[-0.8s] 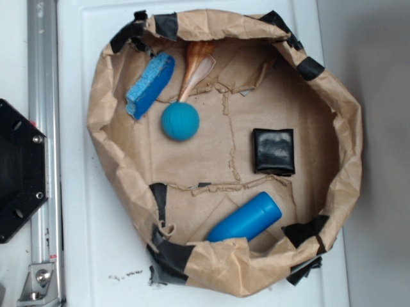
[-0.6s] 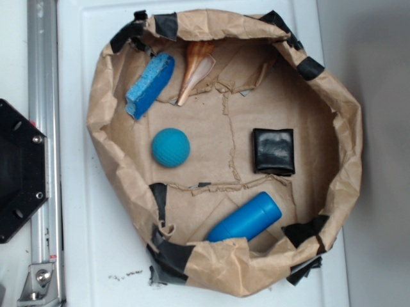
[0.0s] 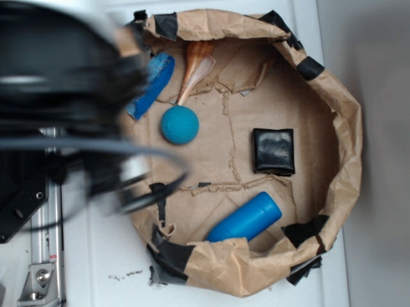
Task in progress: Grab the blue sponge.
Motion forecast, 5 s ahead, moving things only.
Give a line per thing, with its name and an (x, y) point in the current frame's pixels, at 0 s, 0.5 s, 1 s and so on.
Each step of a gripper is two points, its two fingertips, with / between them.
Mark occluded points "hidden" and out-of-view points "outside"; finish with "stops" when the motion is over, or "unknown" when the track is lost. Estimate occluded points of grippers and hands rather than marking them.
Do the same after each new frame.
blue sponge: (150, 86) hidden hidden hidden (151, 86) (152, 85) (157, 86) (163, 89) (167, 91) hidden hidden
teal ball: (179, 125) hidden hidden hidden (168, 130) (167, 130) (168, 129) (169, 127) (168, 127) hidden hidden
blue plastic bottle: (241, 221) (241, 221) (241, 221) (241, 221) (241, 220) (242, 220) (241, 220) (237, 217) (231, 214) (226, 211) (227, 211)
black robot gripper: (125, 182)/(122, 80) (171, 166)/(170, 72) (189, 163)/(187, 64) (180, 167)/(181, 74) (163, 159)/(157, 63) (154, 154)/(142, 58) (155, 150)/(142, 58) (156, 146)/(147, 57) (156, 145)/(149, 58) (164, 156)/(159, 56) (178, 169)/(174, 58)

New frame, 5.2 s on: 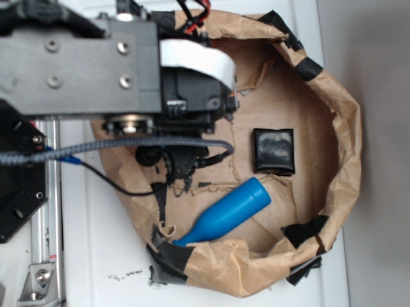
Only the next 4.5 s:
blue sponge: hidden (164, 97) (166, 96) (166, 95) (163, 100) (164, 100) (169, 97) (182, 106) (195, 114) (208, 123)
teal ball: hidden (171, 138) (172, 137) (173, 135) (173, 136) (173, 136) (172, 134) (175, 130) (179, 126) (183, 121)
black robot gripper: (181, 171)/(178, 61) (182, 136)/(172, 39) (187, 127)/(169, 39) (199, 115)/(174, 36) (209, 116)/(183, 42) (208, 122)/(191, 58) (204, 122)/(194, 74) (217, 129)/(209, 84) (231, 137)/(223, 94) (244, 144)/(237, 104)

